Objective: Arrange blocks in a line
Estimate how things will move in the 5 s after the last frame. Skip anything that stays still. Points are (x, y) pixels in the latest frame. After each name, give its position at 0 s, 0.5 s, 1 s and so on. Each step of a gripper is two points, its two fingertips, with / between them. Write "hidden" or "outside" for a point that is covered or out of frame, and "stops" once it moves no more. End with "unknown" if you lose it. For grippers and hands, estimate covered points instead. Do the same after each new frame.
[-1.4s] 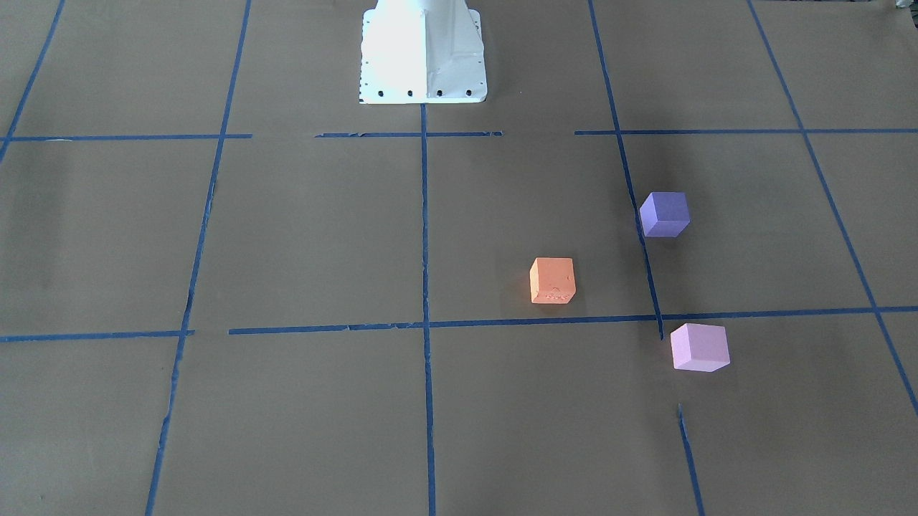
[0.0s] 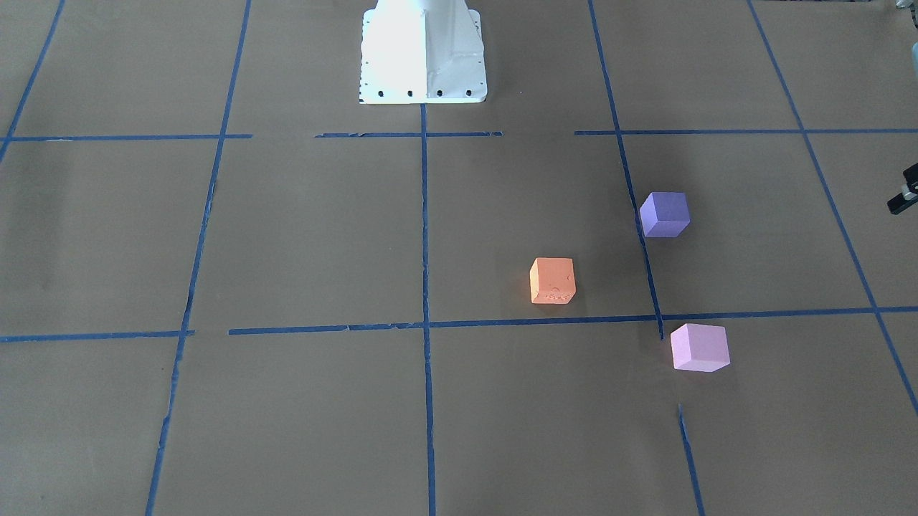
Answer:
orange block: (552, 281) (552, 281) (552, 281) (552, 281) (551, 281) (565, 280) (600, 278) (635, 277) (666, 277) (687, 277) (687, 277)
robot's left gripper: (908, 242)/(854, 225) (722, 274)/(667, 268) (601, 283)/(548, 285) (579, 281)/(527, 283) (573, 278)/(523, 281) (569, 281)/(521, 283) (573, 284)/(542, 285) (656, 276)/(625, 277) (692, 279)/(661, 280) (697, 279)/(664, 280) (725, 279)/(675, 283)

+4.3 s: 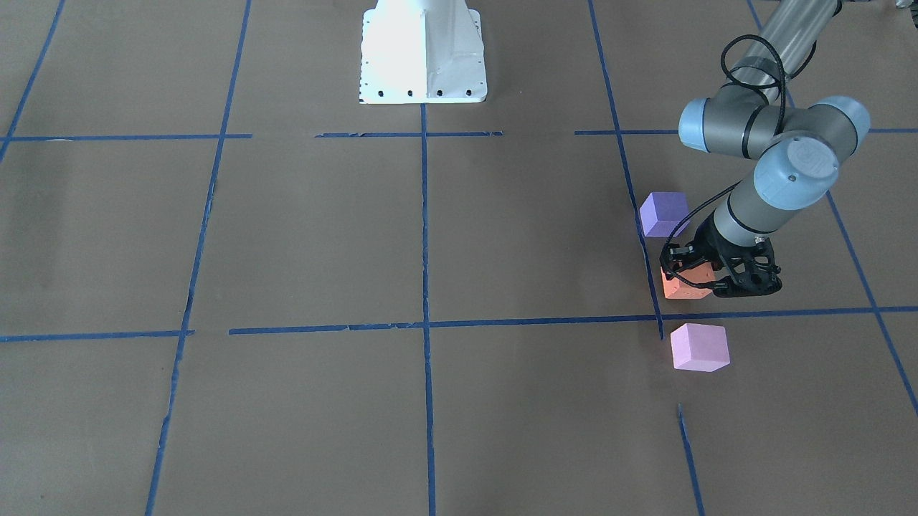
robot's left gripper: (695, 279)/(665, 281) (711, 277)/(664, 280) (783, 281)/(730, 284) outside/(916, 253) outside outside outside stops

